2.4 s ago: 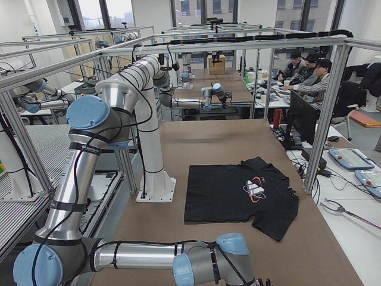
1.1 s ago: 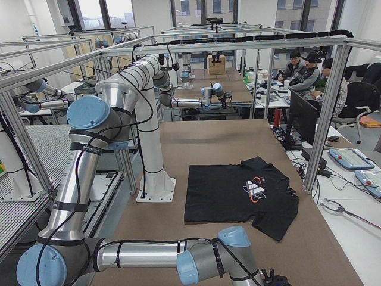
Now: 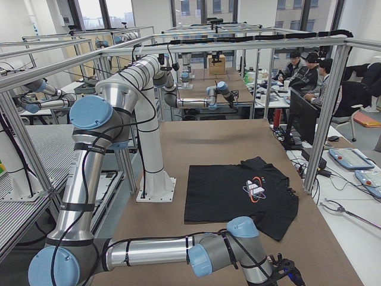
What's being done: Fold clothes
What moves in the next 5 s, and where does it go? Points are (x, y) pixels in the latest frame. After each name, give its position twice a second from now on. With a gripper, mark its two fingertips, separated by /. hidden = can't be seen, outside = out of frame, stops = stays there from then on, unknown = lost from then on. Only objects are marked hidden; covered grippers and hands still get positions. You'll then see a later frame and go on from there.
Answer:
left gripper: (231, 108)/(233, 108) (237, 115)/(239, 114) (243, 123)/(245, 123) (248, 136)/(251, 137) (254, 150)/(256, 150) (256, 158)/(258, 158) (257, 157)/(258, 158) (258, 157)/(259, 157) stops
right gripper: outside outside (292, 277)/(296, 275) (283, 257)/(287, 255) (278, 248)/(281, 245) (274, 243)/(278, 241) stops

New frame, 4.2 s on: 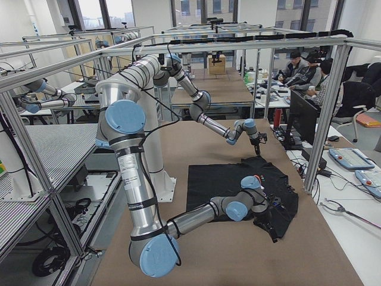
left gripper: (258, 156)/(259, 156) (259, 155)/(260, 155) (260, 154)/(261, 154) (261, 153)/(262, 153) (260, 162)/(262, 162) (260, 169)/(261, 169) stops
right gripper: (274, 242)/(277, 241) (274, 242)/(276, 241) (274, 242)/(276, 241) (273, 242)/(276, 241) (273, 242)/(275, 241) (273, 242)/(275, 241) (276, 240)/(279, 239) (280, 239)/(282, 237) stops

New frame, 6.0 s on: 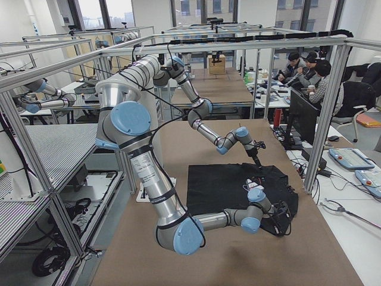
left gripper: (261, 169)/(263, 170) (261, 169)/(263, 170) (261, 169)/(263, 170) (260, 168)/(262, 170) (260, 168)/(262, 169) (252, 165)/(253, 166) (240, 161)/(242, 162) (229, 158)/(231, 159) (214, 159)/(217, 160) (198, 164)/(200, 165) (192, 164)/(194, 166)
right gripper: (280, 235)/(282, 234) (275, 221)/(277, 221) (270, 207)/(272, 207) (267, 200)/(269, 199) (267, 202)/(269, 201) (257, 203)/(260, 202) (243, 204)/(246, 202) (229, 204)/(232, 202) (212, 210)/(214, 208) (192, 220)/(195, 218) (187, 221)/(190, 219)

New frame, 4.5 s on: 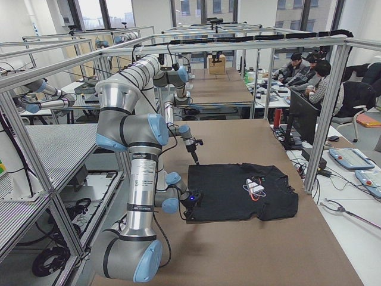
left gripper: (197, 164)/(199, 166) (192, 164)/(194, 166) (190, 164)/(192, 166) (190, 164)/(191, 165) (190, 164)/(191, 165) (190, 164)/(191, 165) (190, 164)/(191, 165) (190, 164)/(191, 164) (197, 157)/(198, 157) (205, 149)/(207, 149) (209, 142)/(210, 142)
right gripper: (191, 220)/(193, 218) (187, 221)/(189, 219) (186, 221)/(189, 219) (186, 221)/(189, 219) (187, 220)/(188, 219) (187, 220)/(188, 219) (186, 220)/(187, 219) (186, 220)/(187, 219) (193, 212)/(195, 211) (203, 202)/(204, 201) (206, 194)/(208, 194)

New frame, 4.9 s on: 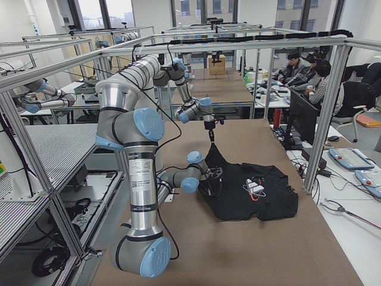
black printed t-shirt: (246, 189) (233, 189) (219, 188) (213, 187) (220, 188) (224, 189) stops
left gripper: (212, 142)/(213, 142) (198, 140)/(199, 140) (184, 138)/(185, 138) (183, 137)/(184, 137) (202, 135)/(203, 135) (216, 137)/(217, 137) (224, 143)/(225, 143) (232, 149)/(233, 149) (233, 152)/(234, 152) stops
right gripper: (210, 195)/(211, 194) (195, 193)/(197, 192) (180, 191)/(182, 191) (178, 190)/(179, 190) (195, 191)/(197, 190) (211, 194)/(212, 193) (223, 200)/(225, 199) (236, 205)/(237, 205) (240, 209)/(242, 209) (243, 213)/(245, 212) (242, 211)/(245, 210)

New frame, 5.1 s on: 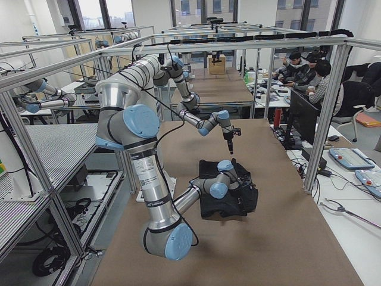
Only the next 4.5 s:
black printed t-shirt: (227, 189) (227, 189) (227, 189) (227, 189) (227, 189) (227, 189) (229, 187) (234, 186) (246, 186) (253, 189)
left gripper: (231, 153)/(233, 154) (220, 156)/(223, 157) (210, 159)/(214, 159) (200, 161)/(205, 162) (199, 163)/(204, 163) (200, 163)/(202, 163) (210, 160)/(211, 160) (225, 158)/(227, 157) (251, 157)/(253, 157) (266, 162)/(269, 162)

